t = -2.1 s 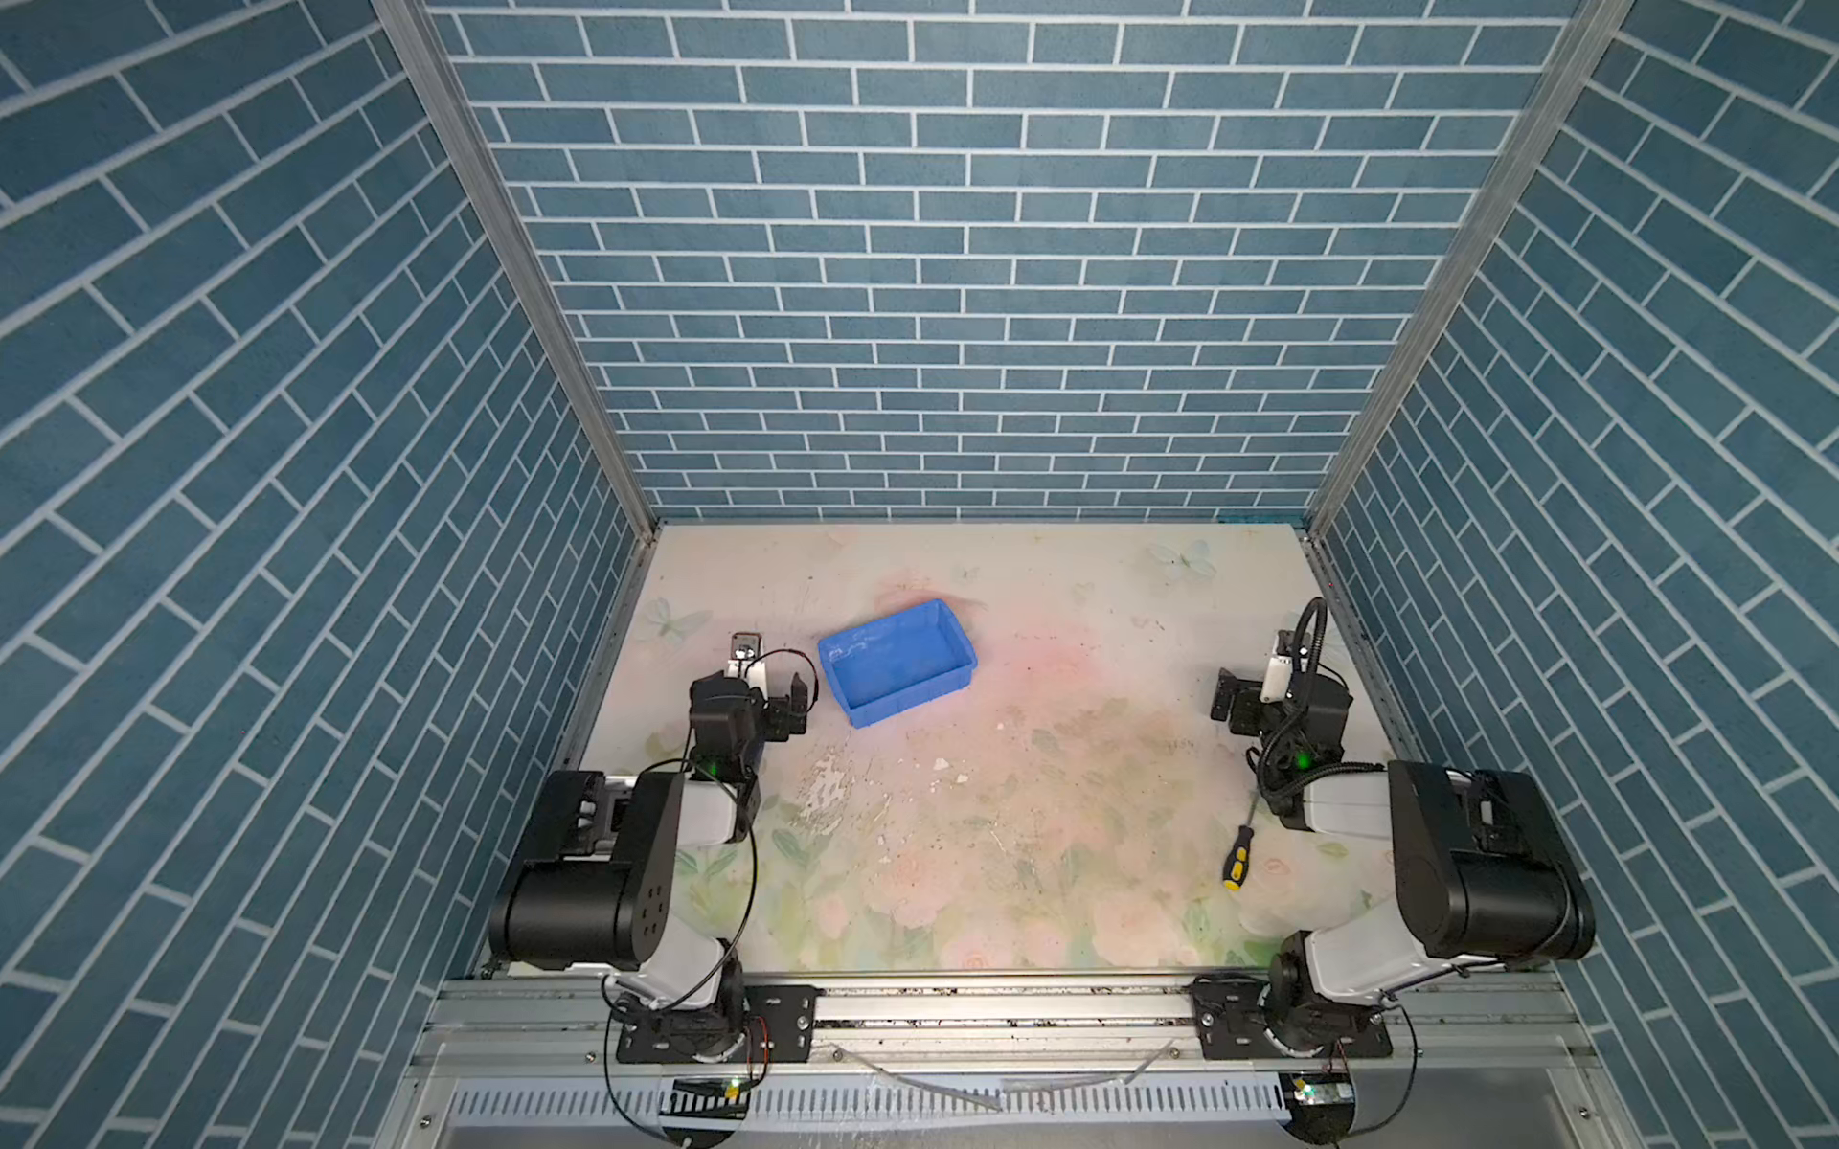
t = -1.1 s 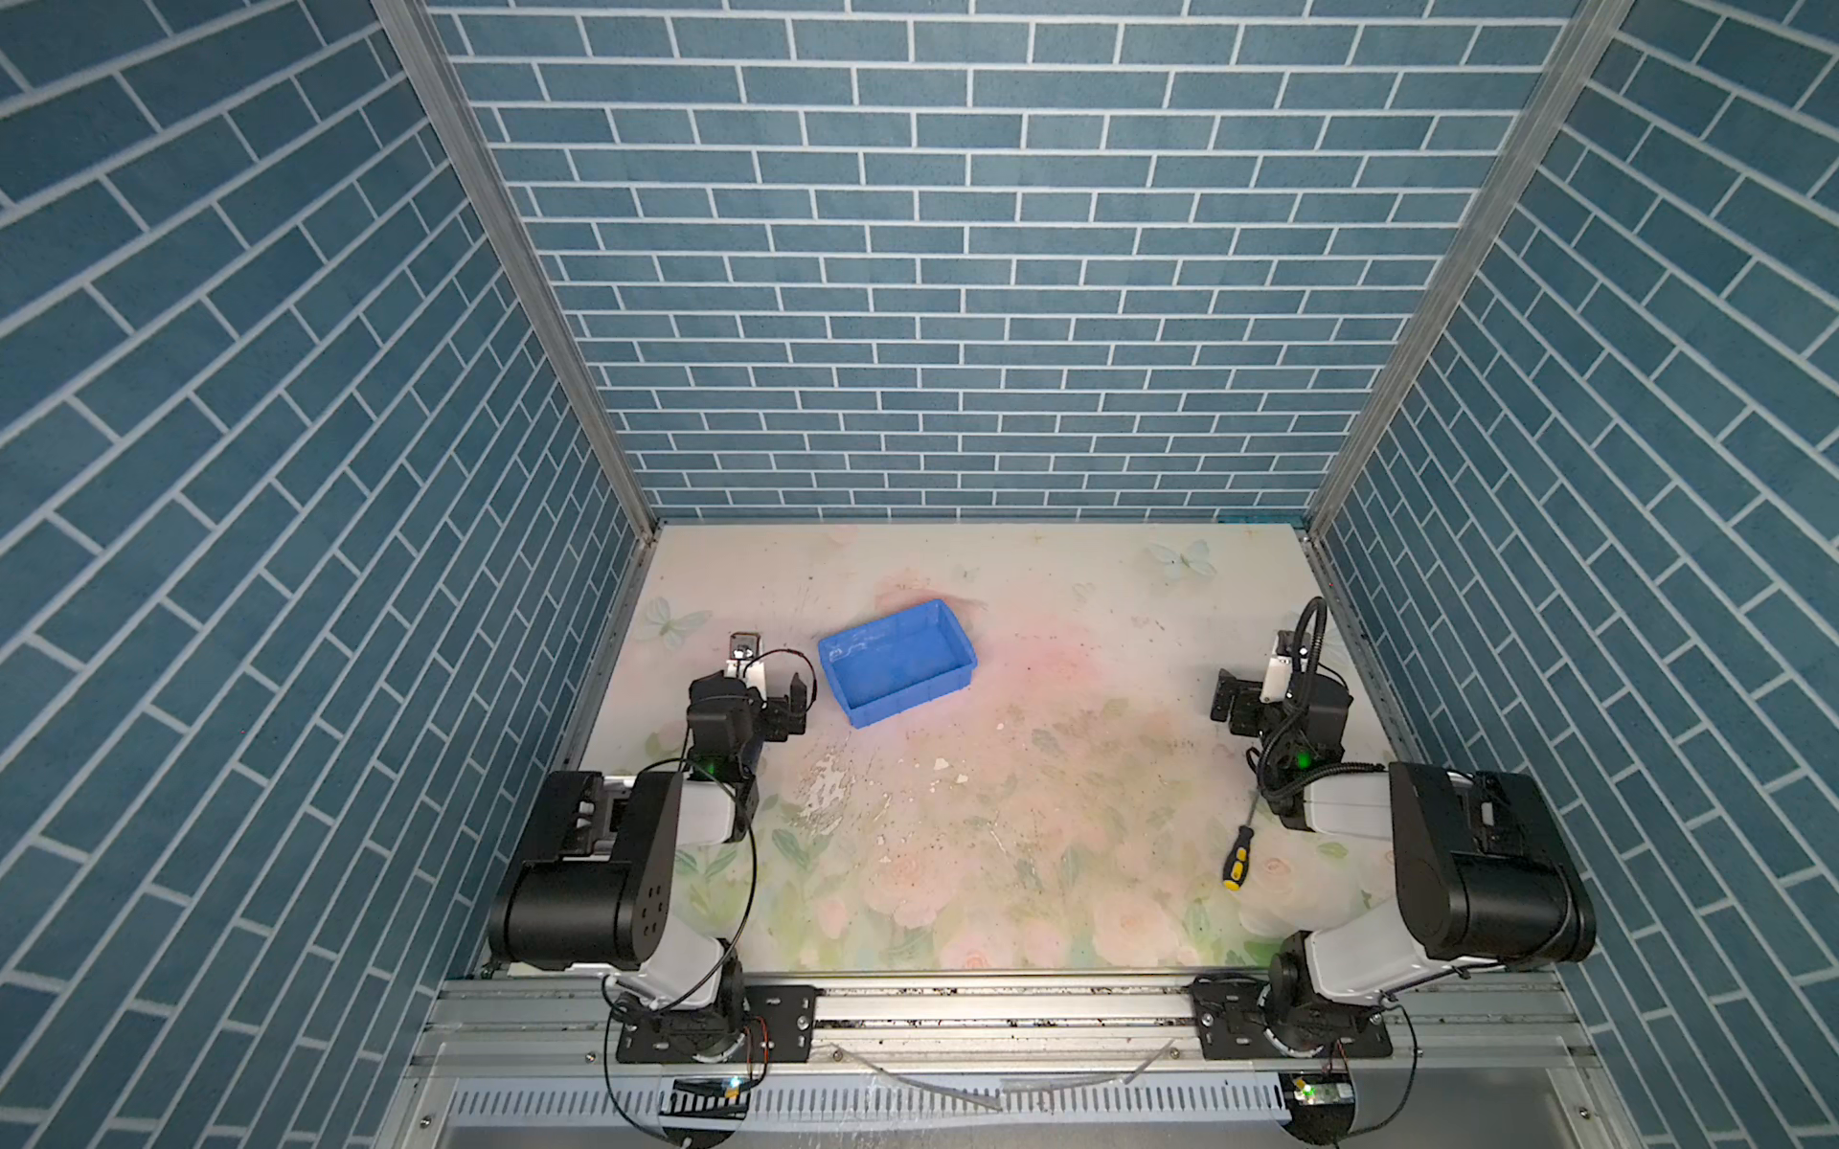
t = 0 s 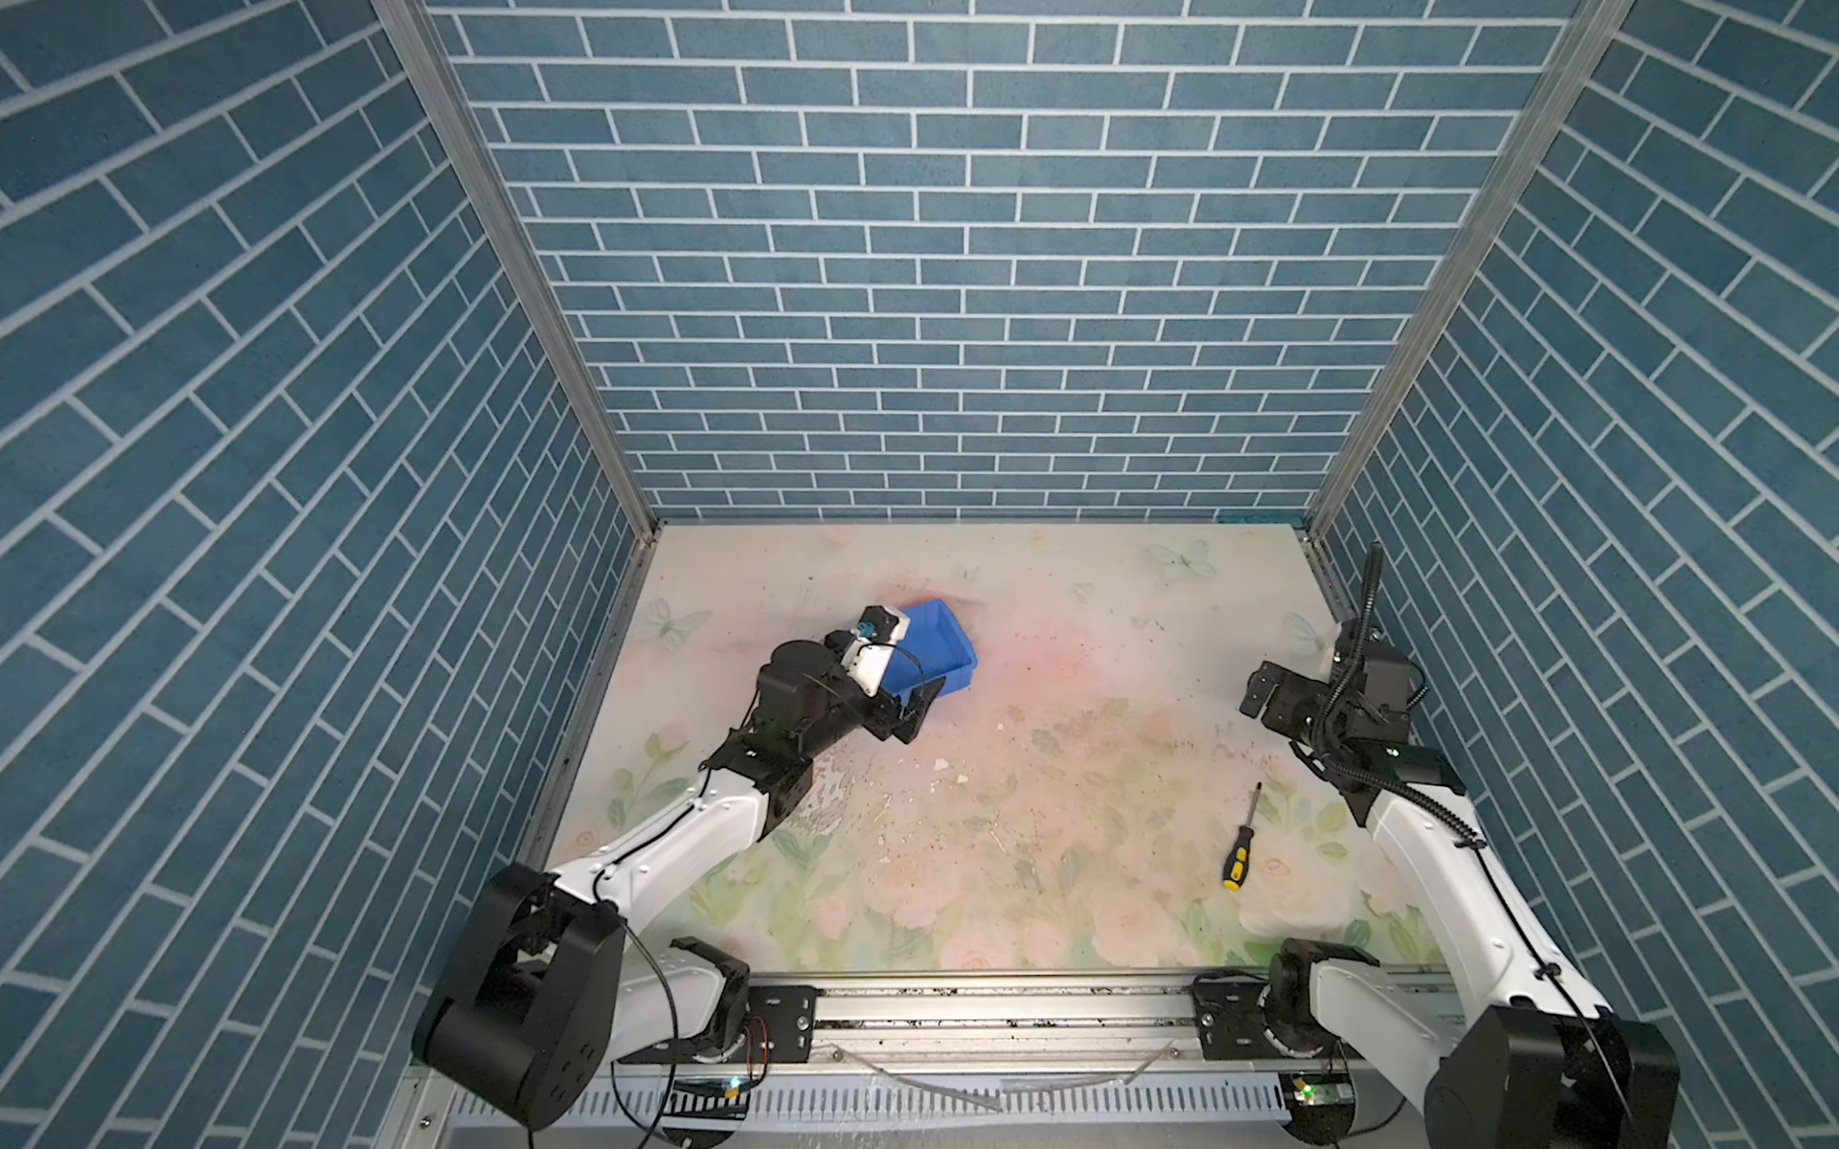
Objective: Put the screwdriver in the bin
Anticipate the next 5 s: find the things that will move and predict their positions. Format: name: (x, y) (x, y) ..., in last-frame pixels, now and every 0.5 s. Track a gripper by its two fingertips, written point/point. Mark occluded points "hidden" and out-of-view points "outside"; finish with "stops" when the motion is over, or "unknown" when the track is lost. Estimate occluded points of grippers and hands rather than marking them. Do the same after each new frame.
black and yellow screwdriver: (1241, 845) (1241, 844) (1238, 839) (1236, 836) (1235, 833) (1230, 787) (1173, 662) (1098, 598) (1069, 592) (1066, 587) (1042, 582)
left gripper: (894, 658)/(942, 684) (1000, 730)/(1034, 773) (1002, 741)/(1031, 786) (1003, 746)/(1029, 792) (1003, 741)/(1029, 786) (1003, 693)/(1039, 729) (1025, 647)/(1058, 669) (1059, 619)/(1081, 634) (1061, 606)/(1080, 622) (1059, 607)/(1075, 619) (1035, 610)/(1050, 619)
right gripper: (1256, 669)/(1316, 678) (1232, 763)/(1280, 784) (1220, 798)/(1263, 824) (1215, 822)/(1250, 847) (1221, 827)/(1244, 841) (1216, 779)/(1237, 793) (1163, 658)/(1181, 653) (1089, 598)/(1100, 587) (1061, 591)/(1072, 580) stops

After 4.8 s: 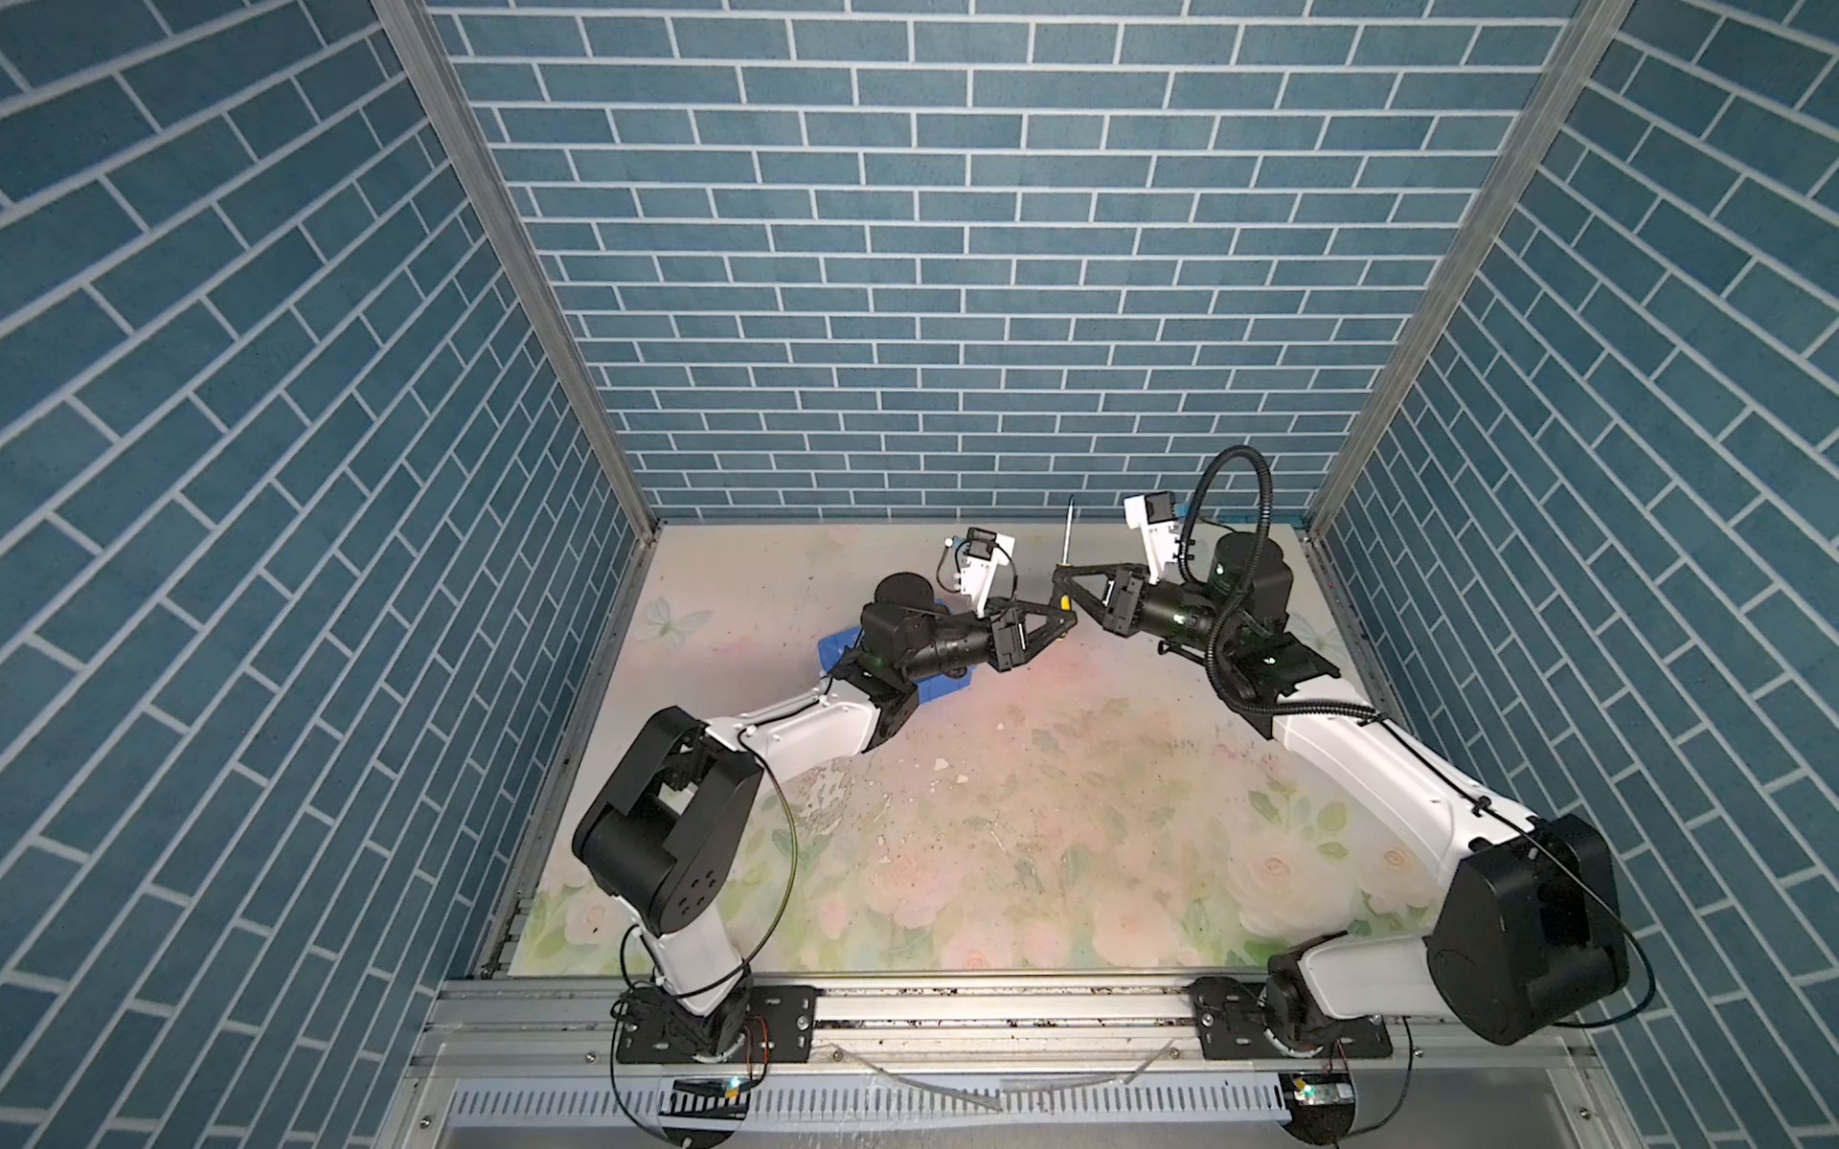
black and yellow screwdriver: (1066, 580) (1006, 584) (934, 595) (888, 627) (891, 645) (894, 661) stops
left gripper: (1060, 609)/(1075, 618) (996, 611)/(1013, 621) (916, 619)/(931, 629) (862, 638)/(874, 650) (865, 647)/(874, 659) (871, 658)/(876, 672) (874, 641)/(888, 666) (862, 635)/(891, 664) (791, 651)/(846, 668) (754, 683)/(816, 691) (740, 676)/(808, 679)
right gripper: (1054, 583)/(1066, 569) (1041, 592)/(1057, 582) (1013, 616)/(1034, 602) (980, 632)/(1006, 618) (983, 639)/(1009, 624) (991, 652)/(1017, 632) (1003, 646)/(1029, 626) (1031, 620)/(1069, 609) (1134, 594)/(1191, 597) (1197, 669)/(1262, 672) (1214, 679)/(1280, 682)

